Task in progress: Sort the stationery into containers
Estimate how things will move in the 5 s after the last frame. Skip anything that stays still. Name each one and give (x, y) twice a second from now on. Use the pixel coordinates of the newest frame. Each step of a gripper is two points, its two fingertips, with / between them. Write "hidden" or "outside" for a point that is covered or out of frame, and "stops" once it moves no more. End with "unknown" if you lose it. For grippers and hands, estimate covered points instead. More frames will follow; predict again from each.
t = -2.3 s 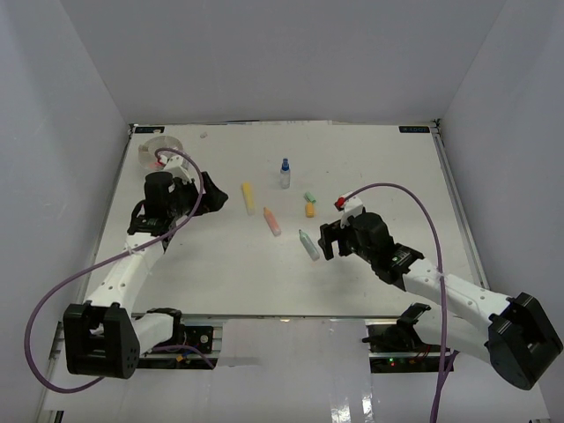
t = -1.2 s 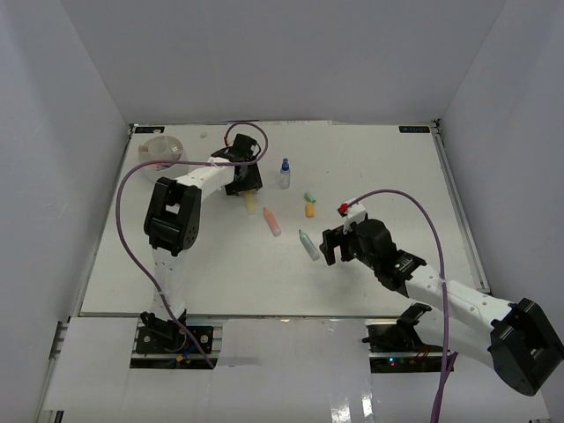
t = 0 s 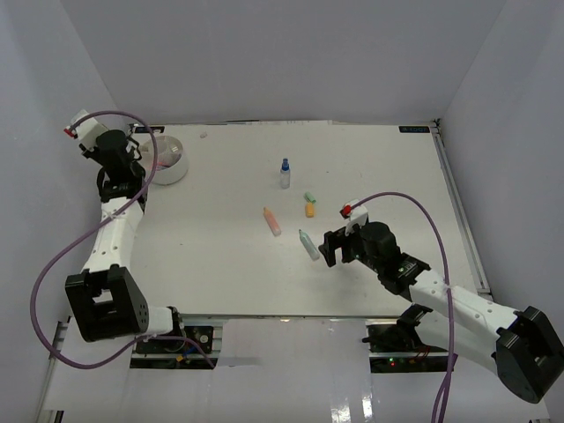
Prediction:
robot's left gripper: (104, 145)/(110, 139) (109, 146)/(114, 141) (120, 142)/(126, 137) (126, 147)/(132, 143) (130, 147)/(136, 143) (127, 142)/(133, 138) (128, 144)/(134, 140) (132, 153)/(140, 146) (120, 151)/(141, 134) (143, 183)/(165, 167) (174, 215)/(195, 202)
robot's right gripper: (319, 247)/(343, 234) (317, 249)/(340, 236) (316, 252)/(339, 239) (315, 252)/(337, 238) (315, 252)/(336, 239) (315, 252)/(336, 239) (314, 251)/(336, 238) (314, 252)/(336, 238) (315, 252)/(337, 238) (316, 243)/(340, 231) (311, 259)/(333, 246)

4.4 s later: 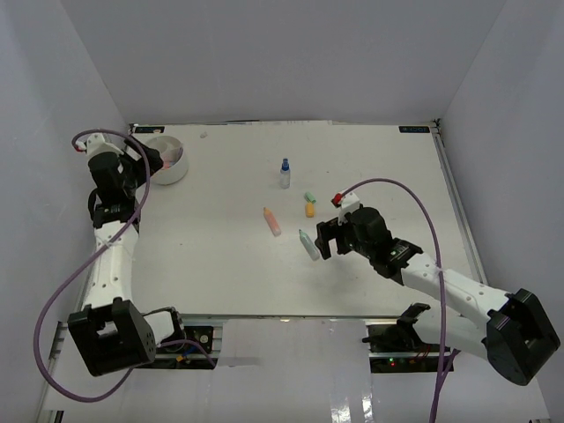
green highlighter body: (308, 245) (308, 245) (308, 245) (308, 245) (304, 239) (293, 224) (283, 205) (285, 203) (274, 198) (246, 189) (239, 197)
robot's left gripper: (133, 168)/(156, 151) (172, 212)/(193, 199) (177, 215)/(197, 202) (179, 215)/(199, 202) (190, 216)/(208, 204) (243, 211)/(259, 207) (275, 208)/(291, 206) (286, 204)/(296, 203) (291, 203)/(294, 203) (248, 185)/(252, 185) (241, 204)/(244, 205)
robot's right gripper: (316, 242)/(341, 229) (312, 254)/(335, 241) (308, 261)/(327, 248) (311, 260)/(321, 253) (313, 259)/(318, 256) (291, 234)/(297, 230) (285, 225)/(290, 222) (285, 224)/(290, 221) (281, 227)/(297, 219) (309, 215)/(336, 206) (303, 199)/(324, 188)

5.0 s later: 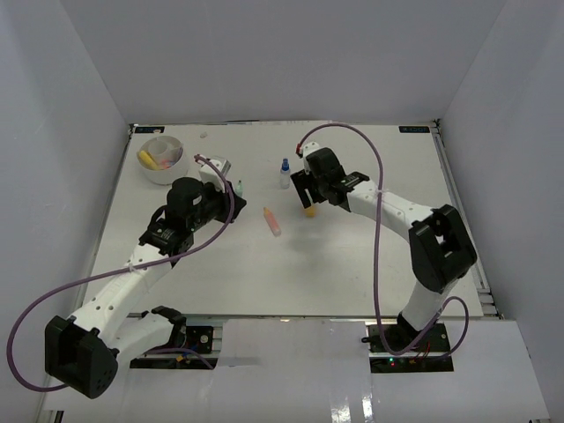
green highlighter body: (239, 197) (237, 202) (238, 202) (244, 205) (260, 210) (263, 216) (260, 221) (258, 217) (256, 215) stops
green highlighter cap: hidden hidden hidden hidden (294, 151) (265, 177) (256, 188) (255, 192) stops
robot's left gripper: (241, 199)/(245, 200) (239, 206)/(243, 208) (239, 206)/(242, 207) (243, 209)/(246, 211) (264, 213)/(266, 215) (272, 215)/(273, 219) (268, 220)/(269, 225) (266, 215)/(267, 219) (265, 209)/(266, 214) stops
robot's right gripper: (304, 198)/(326, 187) (301, 202)/(315, 191) (304, 200)/(314, 193) (311, 197)/(315, 194) (299, 160)/(304, 156) (265, 174)/(266, 168) (254, 192)/(254, 186) (254, 194)/(254, 188) stops

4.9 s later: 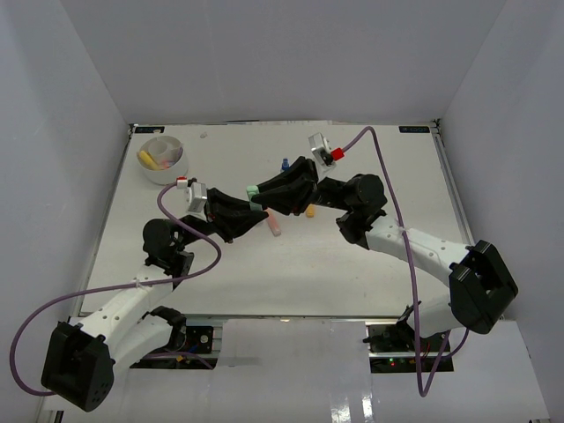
green highlighter body: (256, 211) (256, 211) (257, 211) (263, 213) (263, 215) (264, 216) (264, 217) (266, 214) (267, 212) (269, 210) (255, 208)
green highlighter cap: (253, 193) (253, 196) (256, 197) (265, 201) (266, 203) (267, 203) (267, 204) (269, 202) (270, 200) (272, 198) (256, 195)
robot's left gripper: (266, 206)/(267, 211) (265, 203)/(267, 208) (266, 204)/(268, 209) (272, 211)/(273, 215) (273, 213)/(274, 217) (273, 213)/(274, 217) (274, 213)/(275, 218) (275, 214)/(276, 218) (279, 208)/(279, 212) (279, 206)/(279, 211) (269, 219)/(271, 223)
robot's right gripper: (251, 196)/(251, 190) (252, 210)/(250, 194) (266, 212)/(271, 182) (264, 186)/(271, 153) (256, 189)/(258, 172) (254, 188)/(255, 181) (251, 191)/(251, 187) (254, 192)/(254, 191) (255, 186)/(255, 186) (257, 185)/(257, 184) (257, 200)/(264, 180)

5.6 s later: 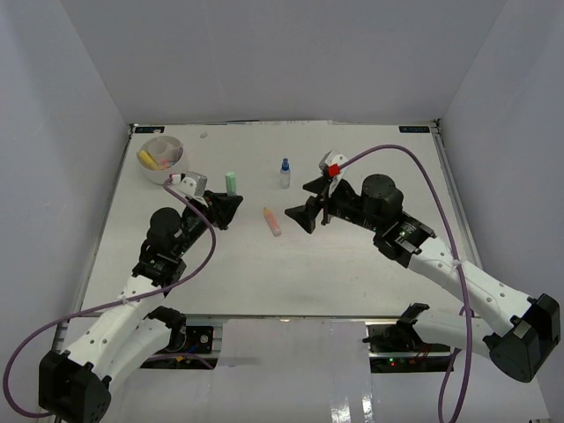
green highlighter body: (233, 199) (187, 180) (142, 162) (158, 168) (186, 183) (217, 212) (250, 210) (260, 205) (263, 206) (263, 210) (265, 215)
green highlighter cap: (231, 182) (181, 165) (134, 149) (151, 154) (182, 170) (214, 199) (248, 194) (257, 188) (260, 189) (259, 194) (262, 199)
robot's left gripper: (237, 194)/(240, 195) (166, 170)/(171, 168) (136, 159)/(139, 157) (153, 154)/(157, 153) (200, 194)/(203, 193) (223, 230)/(226, 229) (262, 206)/(264, 207) (271, 201)/(273, 203) (272, 204)/(274, 206) (272, 204)/(274, 209) (272, 205)/(275, 215)
robot's right gripper: (285, 210)/(302, 187) (297, 232)/(314, 211) (302, 230)/(320, 210) (301, 233)/(318, 213) (301, 233)/(318, 213) (298, 238)/(314, 218) (276, 239)/(286, 220) (262, 231)/(270, 213) (260, 222)/(263, 213) (260, 223)/(261, 219) (264, 228)/(265, 224)

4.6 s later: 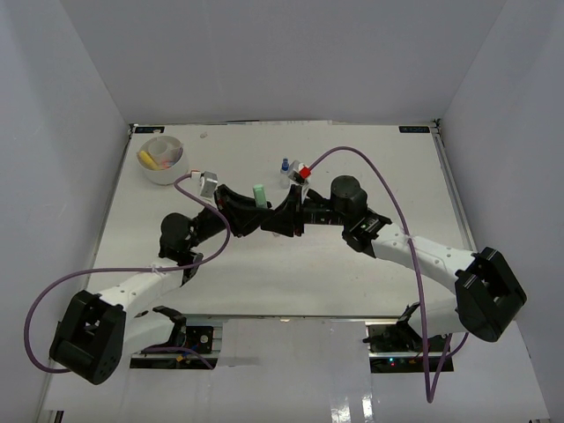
green highlighter body: (263, 211) (266, 216) (268, 219) (234, 206) (175, 179) (143, 163) (132, 155) hidden hidden hidden hidden
green highlighter cap: (259, 195) (262, 199) (263, 203) (229, 191) (170, 167) (136, 153) (124, 146) hidden hidden hidden hidden
robot's left gripper: (271, 204)/(275, 211) (271, 205)/(275, 214) (270, 201)/(273, 209) (268, 202)/(270, 206) (183, 158)/(188, 157) (122, 156)/(127, 152) (125, 145)/(129, 143) (136, 151)/(140, 149) (141, 152)/(145, 151) (146, 158)/(152, 156) (133, 156)/(155, 149)
robot's right gripper: (261, 224)/(262, 221) (264, 228)/(265, 224) (266, 231)/(267, 227) (267, 237)/(271, 220) (289, 233)/(301, 211) (291, 236)/(303, 214) (290, 239)/(302, 217) (289, 241)/(301, 220) stops

